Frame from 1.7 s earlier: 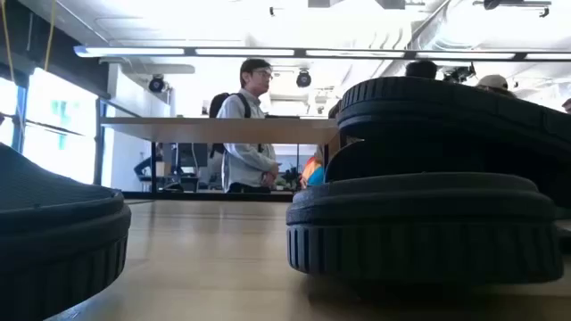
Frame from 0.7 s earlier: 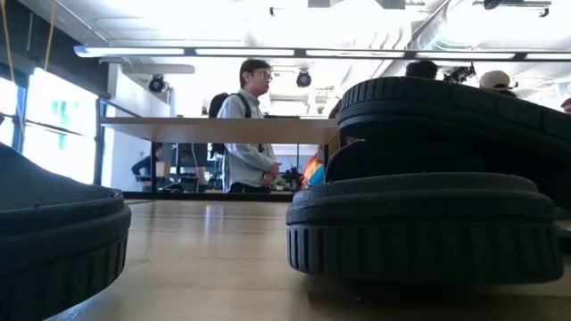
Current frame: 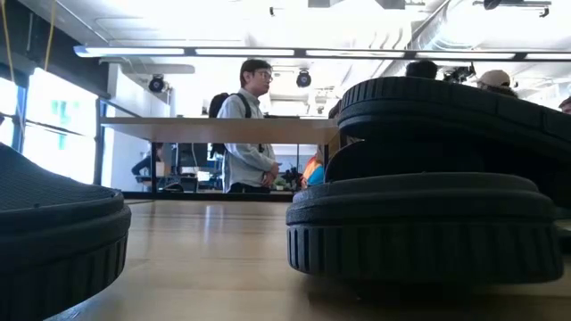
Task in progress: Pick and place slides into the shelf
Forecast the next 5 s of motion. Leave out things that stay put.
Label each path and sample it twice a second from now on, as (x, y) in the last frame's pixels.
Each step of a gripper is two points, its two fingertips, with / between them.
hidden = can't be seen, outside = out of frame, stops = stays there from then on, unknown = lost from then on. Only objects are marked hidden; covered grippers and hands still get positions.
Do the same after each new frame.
robot's right gripper: outside outside outside outside outside outside outside outside outside outside (396, 11)/(397, 13)

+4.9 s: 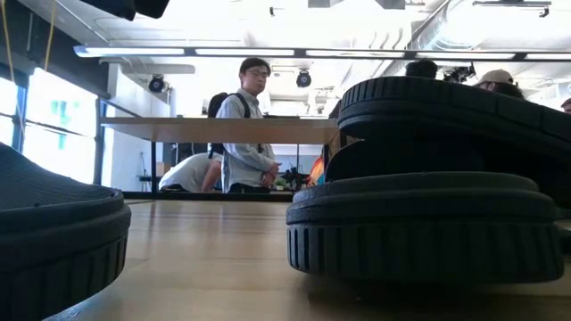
teal slide sandal: hidden hidden hidden hidden hidden hidden (428, 114) (389, 61) (331, 13) (279, 30) (258, 66)
robot's left gripper: outside (124, 1)/(124, 1) (119, 9)/(119, 9) (119, 9)/(119, 9) (119, 9)/(119, 9) (118, 8)/(118, 8) (118, 8)/(118, 8) (119, 6)/(119, 6) (120, 7)/(120, 7) (108, 28)/(108, 28) (110, 36)/(110, 36)
robot's right gripper: outside (413, 111)/(419, 108) (446, 172)/(452, 161) (448, 180)/(454, 168) (453, 186)/(457, 177) (453, 180)/(453, 180) (446, 126)/(446, 126) (403, 63)/(403, 63) outside (292, 29)/(292, 29) (268, 75)/(268, 75)

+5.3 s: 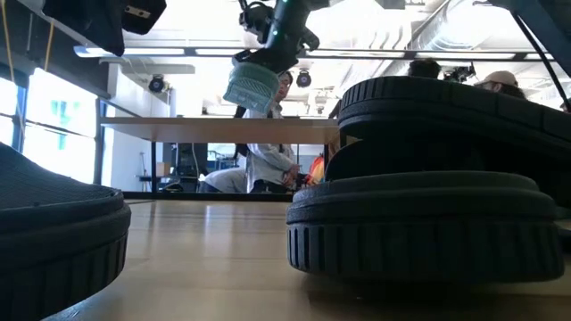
teal slide sandal: (252, 86) (252, 88) (249, 91) (247, 93) (247, 96) (247, 99) (247, 100) (246, 87) (248, 88) (251, 93) (253, 98)
robot's left gripper: (115, 37)/(115, 37) (119, 36)/(119, 36) (123, 32)/(123, 32) (121, 32)/(121, 32) (117, 35)/(117, 35) (116, 36)/(116, 36) (108, 38)/(108, 38) (106, 38)/(106, 37) (102, 36)/(102, 35) (122, 42)/(122, 42) (187, 32)/(187, 33)
robot's right gripper: (267, 82)/(267, 82) (269, 91)/(269, 91) (268, 97)/(268, 97) (264, 101)/(267, 100) (251, 100)/(259, 99) (246, 100)/(254, 99) (244, 102)/(251, 101) (244, 83)/(250, 82) (248, 76)/(252, 78) (255, 46)/(258, 50) (291, 32)/(294, 34)

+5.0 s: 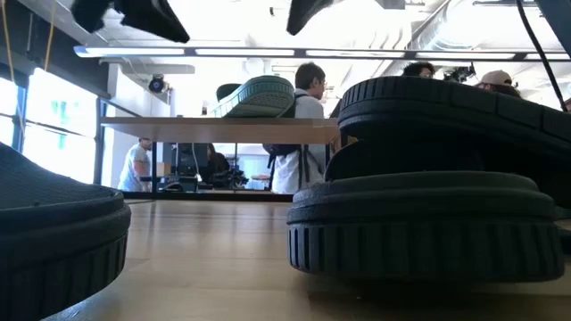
robot's left gripper: (187, 32)/(187, 33) (192, 44)/(188, 46) stops
robot's right gripper: (291, 32)/(294, 34) (316, 24)/(321, 29) (387, 91)/(392, 91) (489, 138)/(495, 133) (532, 157)/(536, 149) (532, 173)/(537, 165) (529, 183)/(535, 174) (512, 176)/(512, 175) (487, 143)/(487, 143) (466, 128)/(466, 128) (419, 60)/(419, 60)

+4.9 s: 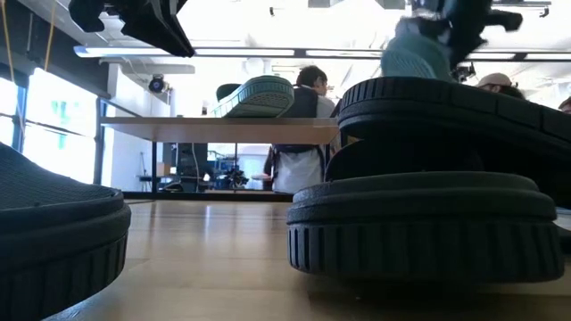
teal slide sandal: (253, 98) (253, 98) (253, 98) (253, 98) (253, 98) (253, 98) (249, 97) (244, 99) (238, 100) stops
teal slide sandal: (417, 64) (359, 12) (316, 50) (300, 78) (302, 95) (307, 94) (305, 96) (301, 98) (297, 99) stops
robot's left gripper: (190, 44)/(186, 45) (192, 44)/(190, 46) (186, 76)/(185, 76) (194, 82)/(192, 82) (203, 95)/(202, 95) (205, 95)/(204, 95) (208, 102)/(208, 102) (211, 101)/(212, 102) stops
robot's right gripper: (433, 81)/(433, 81) outside (312, 42)/(312, 42) (298, 66)/(298, 66) (298, 84)/(298, 84) (300, 87)/(300, 87) (294, 90)/(294, 90) (294, 89)/(294, 89) (300, 90)/(300, 90) (306, 95)/(306, 95) (310, 100)/(310, 100)

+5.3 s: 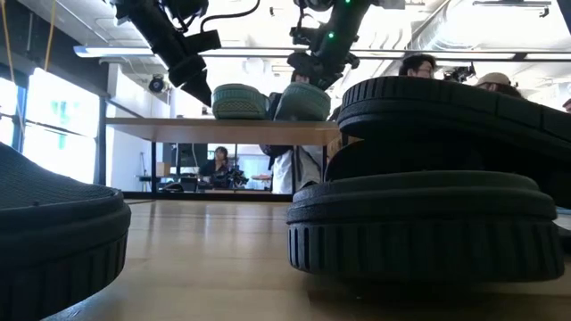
robot's left gripper: (214, 99)/(214, 100) (213, 98)/(214, 98) (205, 80)/(205, 80) (207, 53)/(206, 51) outside outside outside outside outside outside outside
robot's right gripper: (307, 100)/(307, 100) (301, 101)/(306, 100) (296, 76)/(303, 77) (305, 17)/(312, 21) outside outside outside outside outside outside outside

